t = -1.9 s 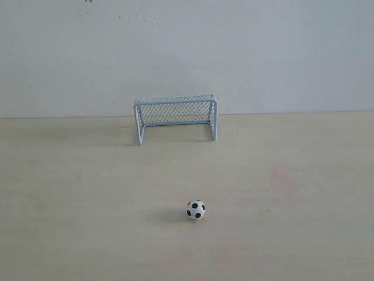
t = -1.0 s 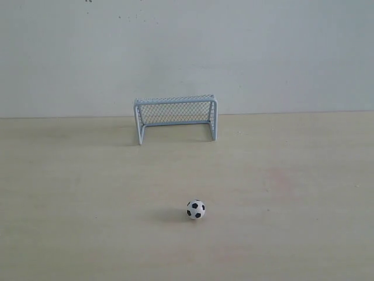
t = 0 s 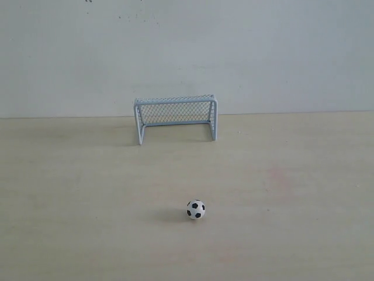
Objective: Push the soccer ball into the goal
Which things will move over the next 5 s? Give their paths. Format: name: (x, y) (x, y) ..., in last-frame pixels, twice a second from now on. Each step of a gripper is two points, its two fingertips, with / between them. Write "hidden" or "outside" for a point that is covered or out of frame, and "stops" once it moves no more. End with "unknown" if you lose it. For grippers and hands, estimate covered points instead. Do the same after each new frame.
small black and white soccer ball: (196, 210) (196, 210) (196, 210) (196, 210) (196, 210) (196, 210) (196, 210) hidden (185, 131) (166, 148) (142, 170)
robot's right gripper: outside outside (326, 112)/(326, 112) (241, 155)/(241, 155) (223, 204)/(223, 204) (205, 235)/(205, 235) (201, 239)/(201, 239) (194, 199)/(194, 199) (239, 133)/(239, 133) outside outside

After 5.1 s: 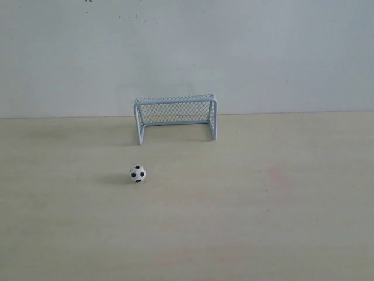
small black and white soccer ball: (137, 174) (97, 207) (65, 234) hidden hidden hidden hidden hidden hidden hidden hidden

